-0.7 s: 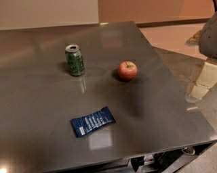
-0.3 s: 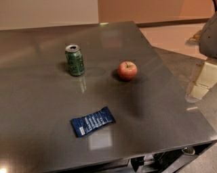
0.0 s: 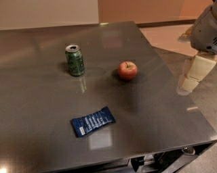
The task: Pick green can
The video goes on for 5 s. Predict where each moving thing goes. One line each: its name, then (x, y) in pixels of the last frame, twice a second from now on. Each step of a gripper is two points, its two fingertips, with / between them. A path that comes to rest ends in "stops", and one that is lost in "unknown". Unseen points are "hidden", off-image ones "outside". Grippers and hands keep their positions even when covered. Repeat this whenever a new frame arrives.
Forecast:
robot gripper: (182, 93)/(179, 39) (159, 81)/(160, 35) (137, 73)/(141, 34) (116, 68)/(124, 35) (101, 65)/(110, 35) (92, 63)/(100, 36) (85, 63)/(93, 37) (79, 64)/(86, 39) (73, 65)/(79, 41) (71, 66)/(77, 44) (70, 62)/(75, 45)

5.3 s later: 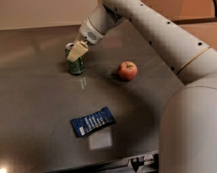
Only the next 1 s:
green soda can: (75, 59) (78, 52) (80, 43)
robot gripper: (70, 60)/(74, 47) (73, 53)/(77, 39) (76, 43)/(80, 30)

